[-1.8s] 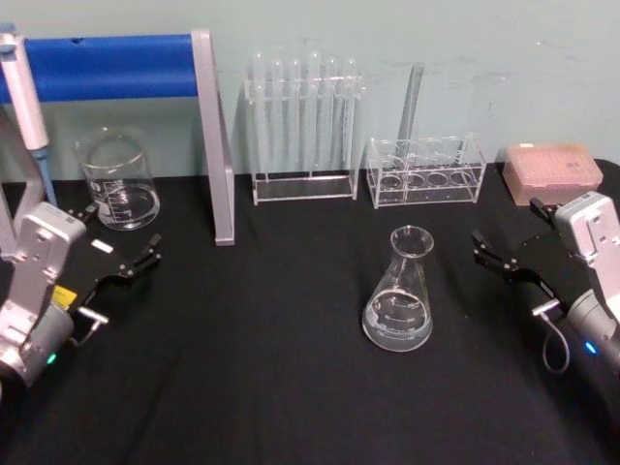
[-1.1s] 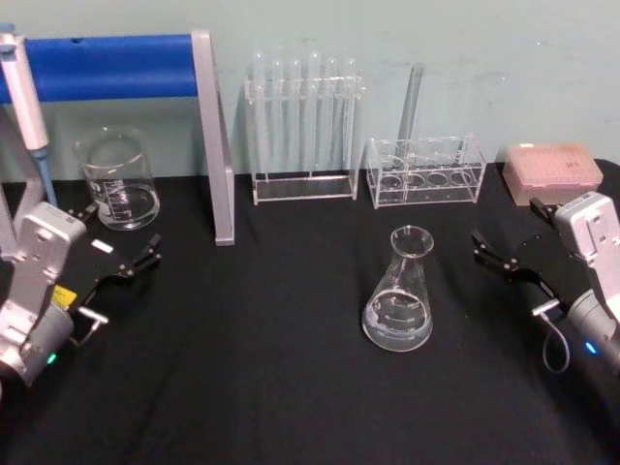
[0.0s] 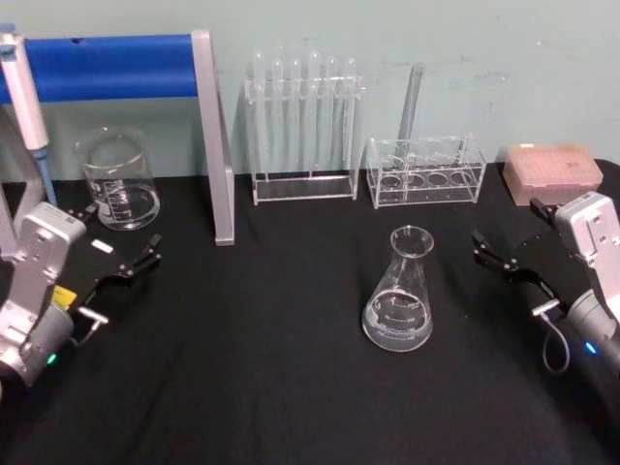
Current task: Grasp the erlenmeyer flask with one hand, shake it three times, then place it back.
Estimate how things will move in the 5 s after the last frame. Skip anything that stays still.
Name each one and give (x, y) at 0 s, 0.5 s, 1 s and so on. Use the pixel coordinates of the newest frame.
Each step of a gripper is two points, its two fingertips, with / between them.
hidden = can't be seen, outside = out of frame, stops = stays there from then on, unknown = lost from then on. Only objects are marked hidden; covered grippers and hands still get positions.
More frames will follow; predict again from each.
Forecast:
robot's right gripper: (482, 236)/(537, 206) (482, 236)/(537, 205) (486, 239)/(540, 207) (497, 249)/(550, 212) (479, 276)/(524, 231) (453, 293)/(492, 242) (429, 293)/(465, 244) (413, 286)/(447, 239) (398, 278)/(433, 233) (390, 276)/(423, 232) (386, 274)/(420, 230)

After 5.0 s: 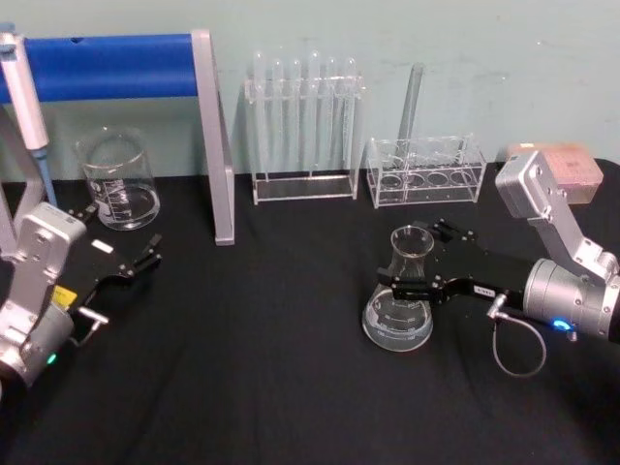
glass erlenmeyer flask: (400, 294) (400, 294) (402, 291) (403, 290) (406, 280) (410, 260) (411, 248) (409, 249) (404, 253) (395, 265) (385, 286)
robot's right gripper: (386, 274)/(420, 230) (385, 273)/(418, 229) (390, 264)/(412, 236) (394, 260)/(409, 240) (396, 256)/(412, 236) (403, 222)/(420, 203) (404, 213)/(421, 194) (401, 214)/(419, 195) (394, 219)/(411, 199) (390, 222)/(407, 202) (374, 255)/(387, 230)

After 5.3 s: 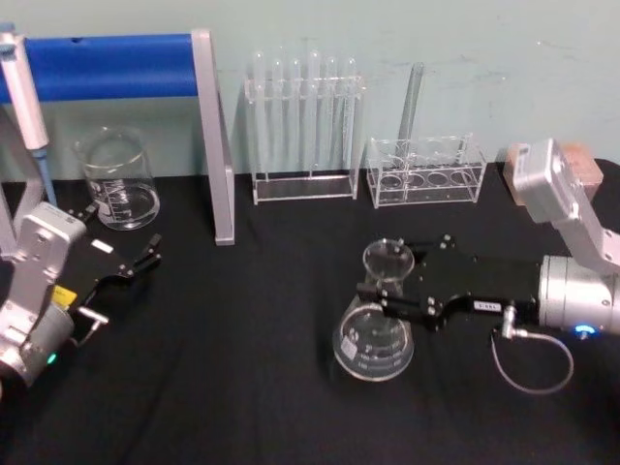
glass erlenmeyer flask: (377, 314) (379, 352) (381, 315) (412, 237) (445, 204) (436, 220) (394, 280) (387, 320) (388, 310) (402, 276) (424, 244)
robot's right gripper: (366, 287)/(375, 258) (369, 329)/(373, 296) (371, 285)/(381, 256) (406, 196)/(426, 177) (447, 162)/(471, 150) (428, 179)/(451, 164) (383, 251)/(398, 225) (376, 298)/(384, 267) (376, 304)/(383, 272) (400, 212)/(419, 192) (443, 173)/(467, 161)

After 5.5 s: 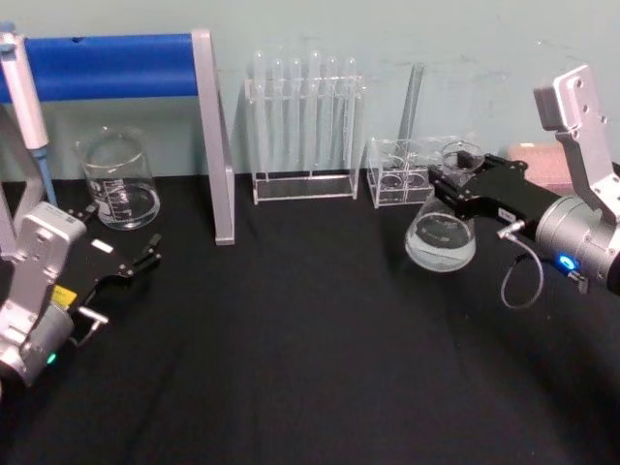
glass erlenmeyer flask: (447, 211) (421, 261) (396, 311) (386, 330) (399, 291) (435, 230) (460, 208) (441, 230) (410, 267) (398, 285) (395, 286)
robot's right gripper: (439, 175)/(463, 162) (392, 229)/(410, 206) (375, 299)/(383, 267) (375, 323)/(379, 289) (380, 270)/(391, 241) (428, 187)/(450, 171) (462, 167)/(487, 155) (429, 194)/(451, 178) (395, 244)/(410, 220) (387, 258)/(402, 232) (384, 258)/(398, 233)

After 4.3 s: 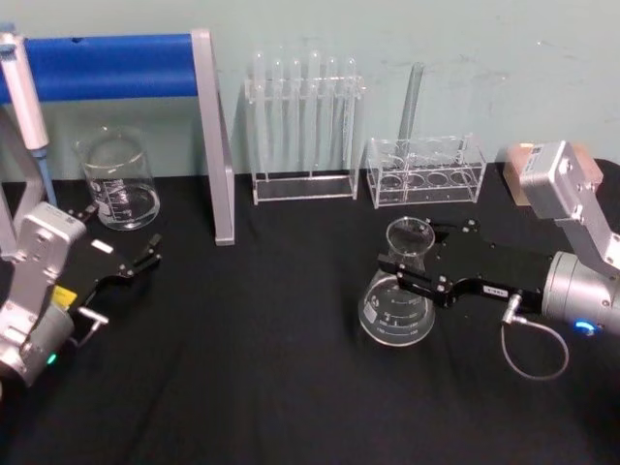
glass erlenmeyer flask: (399, 286) (397, 285) (393, 288) (390, 292) (390, 296) (391, 300) stops
robot's right gripper: (388, 259)/(402, 233) (386, 257)/(400, 231) (382, 261)/(396, 236) (379, 264)/(393, 240) (379, 269)/(392, 246) (379, 273)/(393, 251) (379, 276)/(393, 254) (379, 276)/(393, 254) (375, 283)/(397, 248) (372, 290)/(403, 242) (404, 291)/(434, 244)

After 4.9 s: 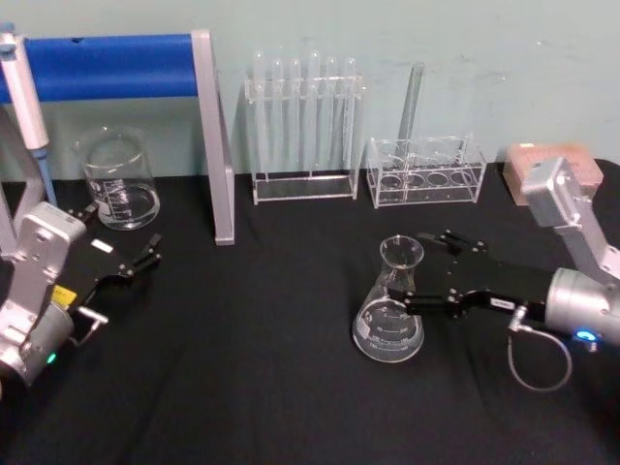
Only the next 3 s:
robot's right gripper: (395, 289)/(425, 242) (442, 299)/(472, 251) (476, 291)/(509, 246) (501, 216)/(553, 194) (496, 230)/(548, 211) (483, 246)/(533, 226) (474, 253)/(523, 232)

